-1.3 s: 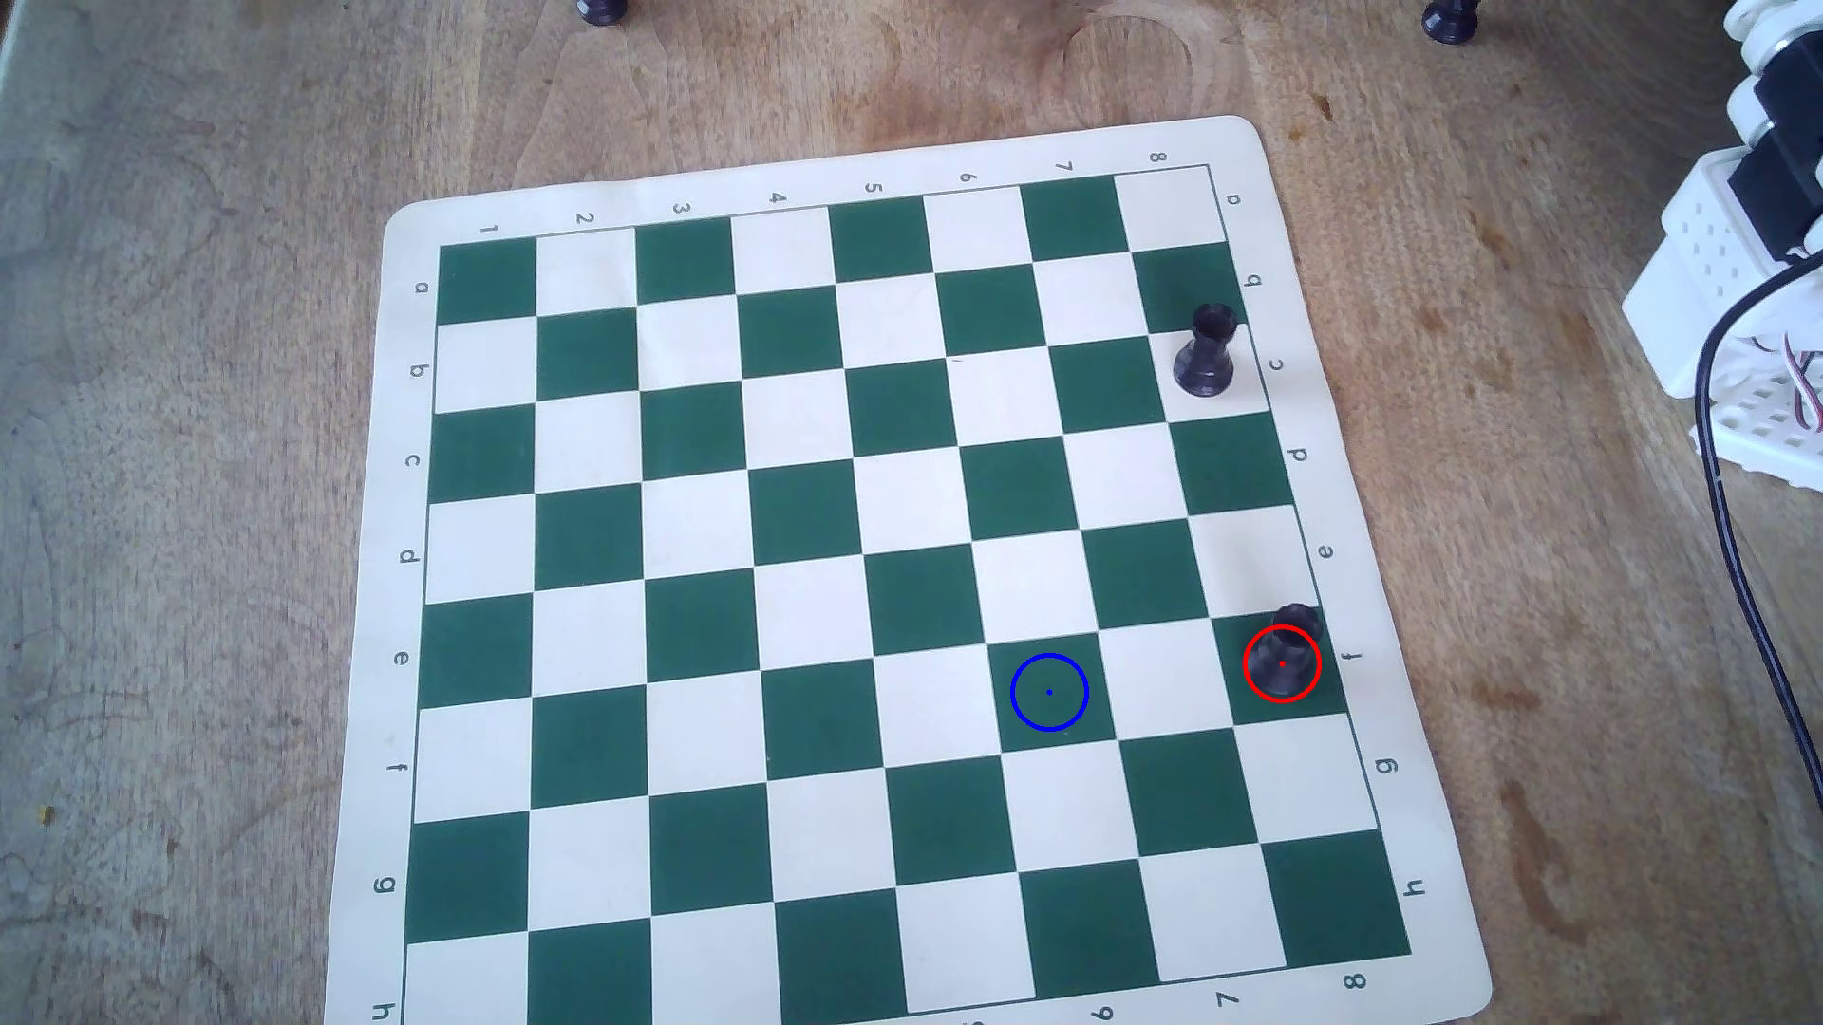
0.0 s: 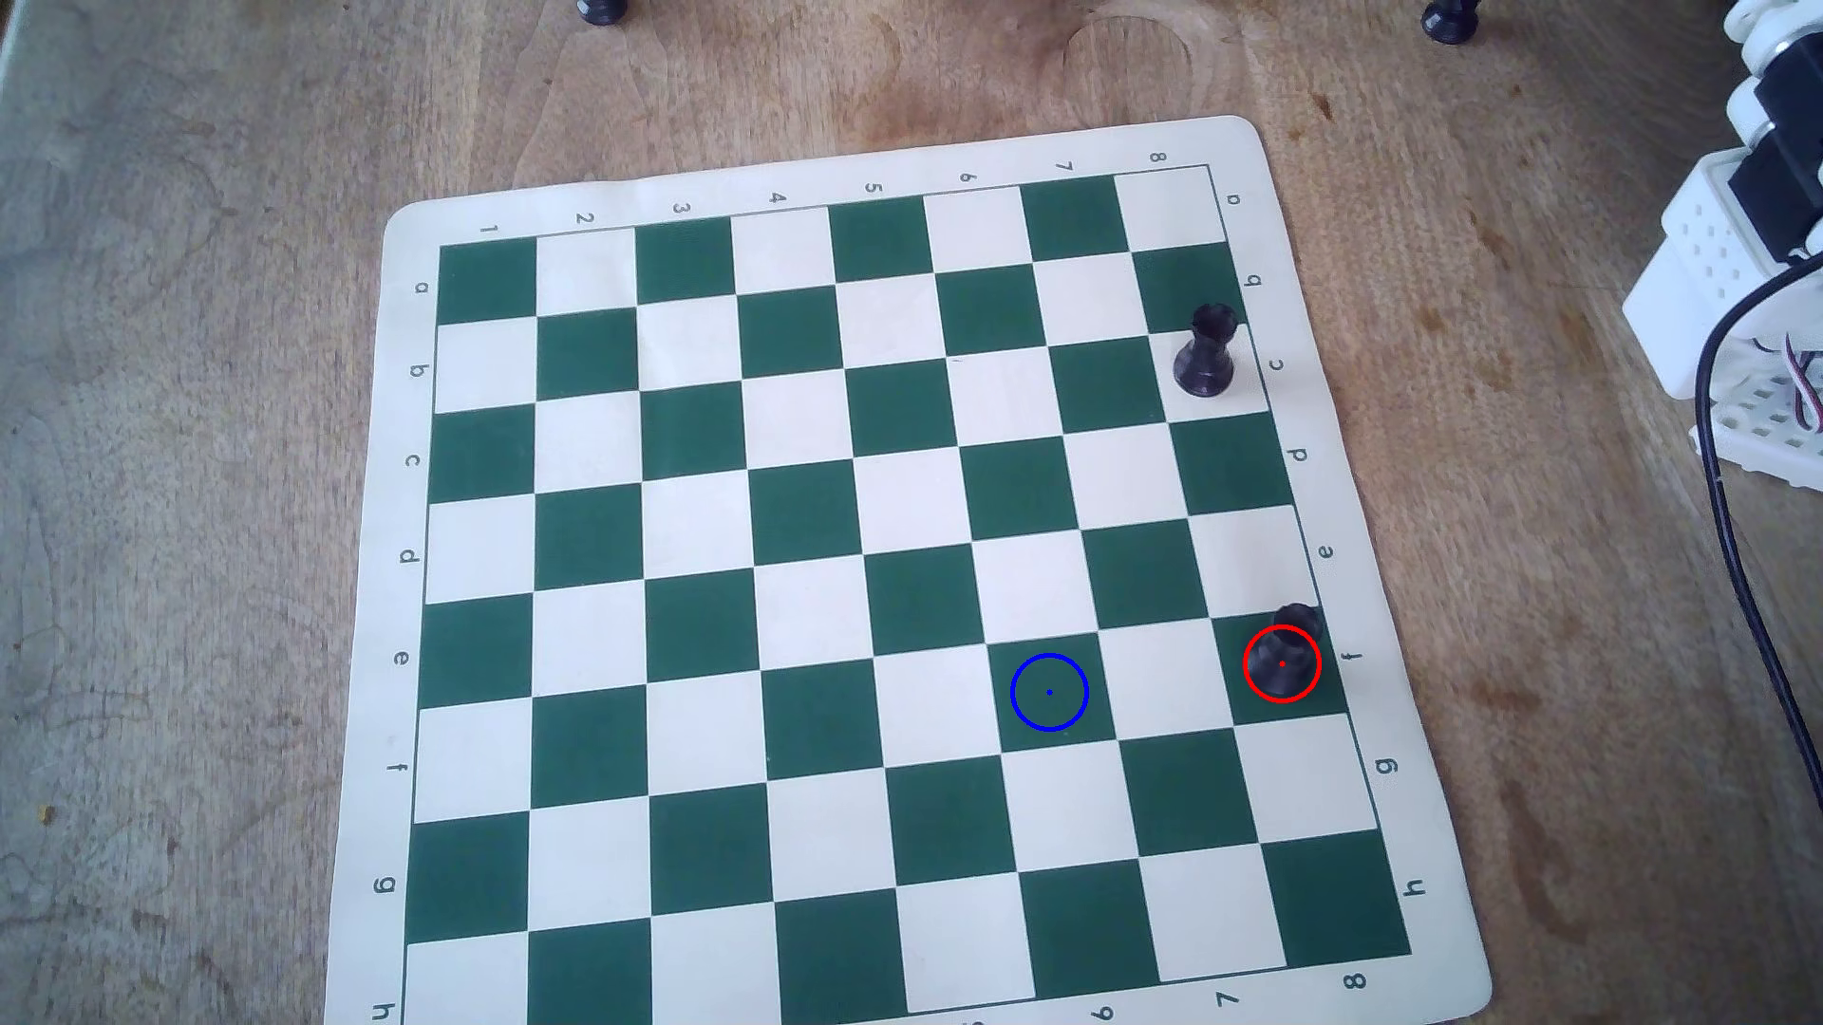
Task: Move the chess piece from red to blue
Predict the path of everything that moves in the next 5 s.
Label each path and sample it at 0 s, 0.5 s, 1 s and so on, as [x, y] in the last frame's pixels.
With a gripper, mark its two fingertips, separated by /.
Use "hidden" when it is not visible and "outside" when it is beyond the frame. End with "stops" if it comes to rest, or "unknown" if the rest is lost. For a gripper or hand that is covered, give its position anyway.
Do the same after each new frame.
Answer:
gripper: outside outside outside [1538, 261]/[1608, 381] [1465, 517]/[1528, 612] [1412, 610]/[1471, 698] [1341, 603]/[1396, 689] [1288, 603]/[1337, 689] [1273, 629]/[1316, 704] [1259, 637]/[1293, 698] [1257, 637]/[1281, 680]

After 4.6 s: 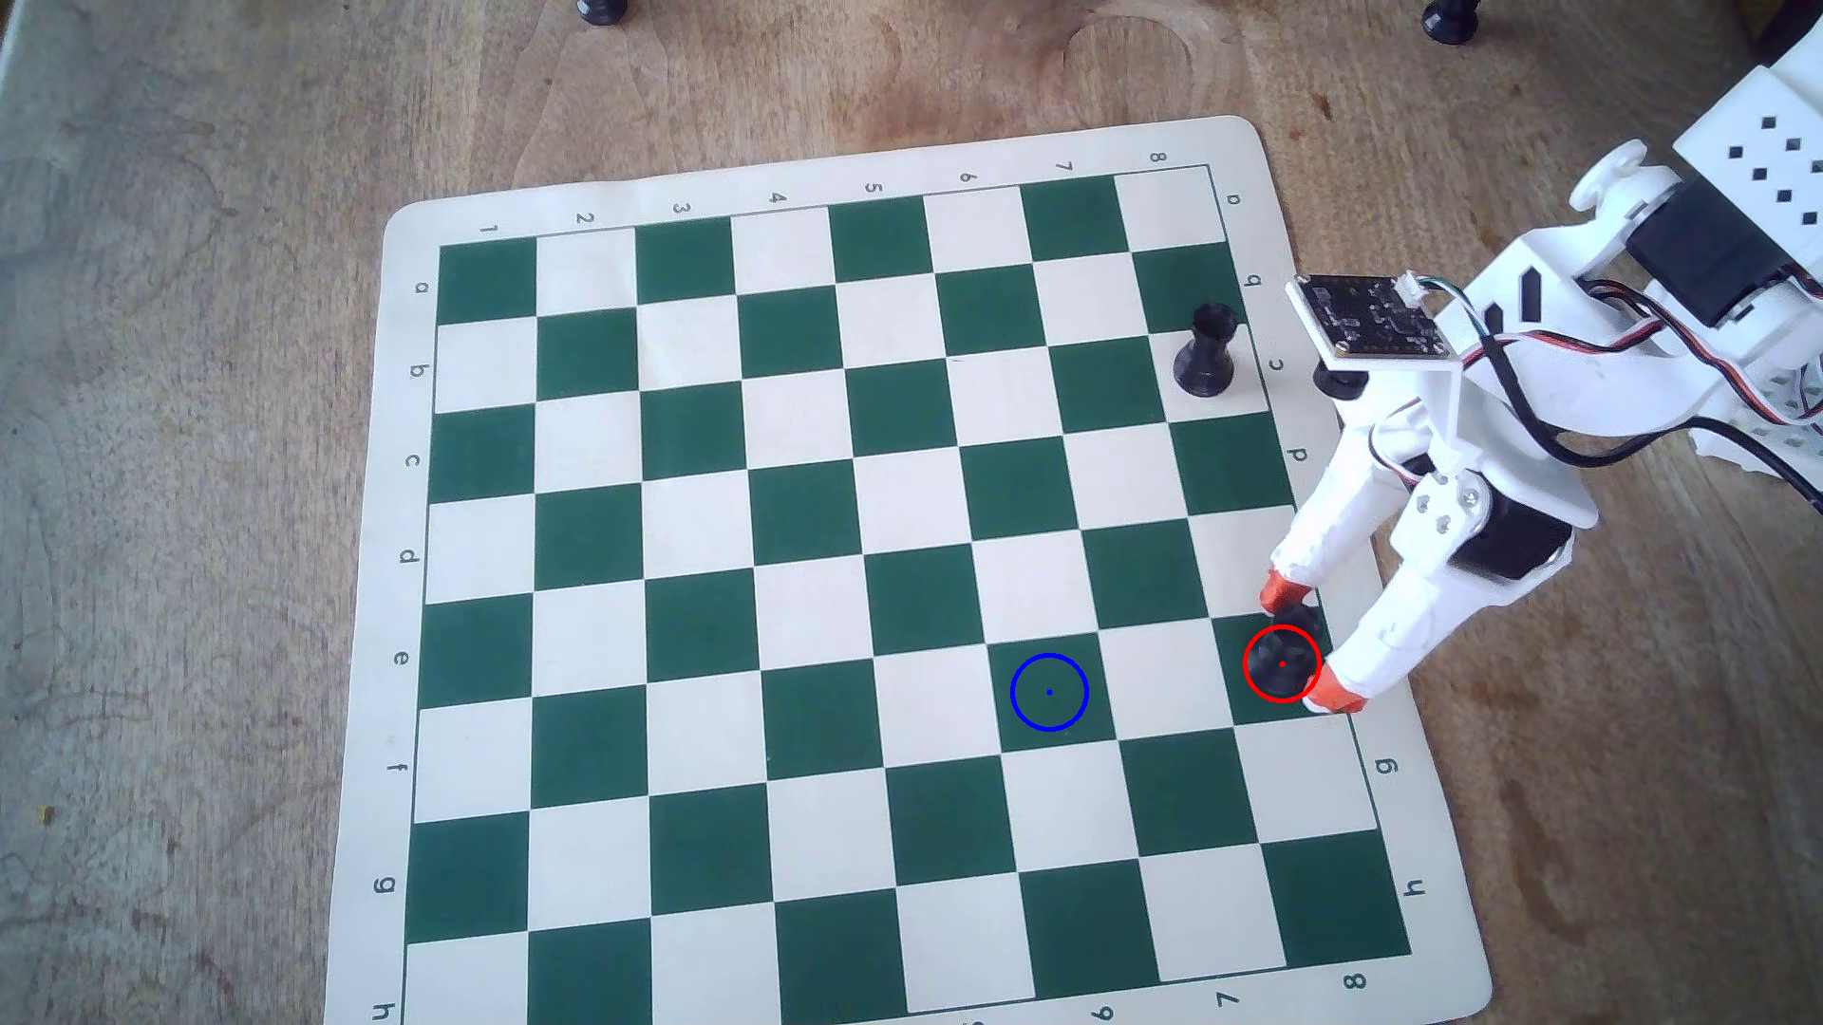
black chess rook: [1288, 649] [1286, 641] [1291, 625] [1314, 568] [1191, 628] [1074, 658] [1057, 669] stops
gripper: [1259, 637]/[1291, 694] [1257, 636]/[1276, 669] [1268, 627]/[1278, 643] [1293, 563]/[1302, 580] [1198, 597]/[1208, 616] [1060, 659]/[1066, 677] [1037, 661]/[1043, 678] [1039, 670]/[1045, 687] [1051, 679]/[1070, 744] [1092, 642]/[1124, 739] [1265, 538]/[1267, 541]

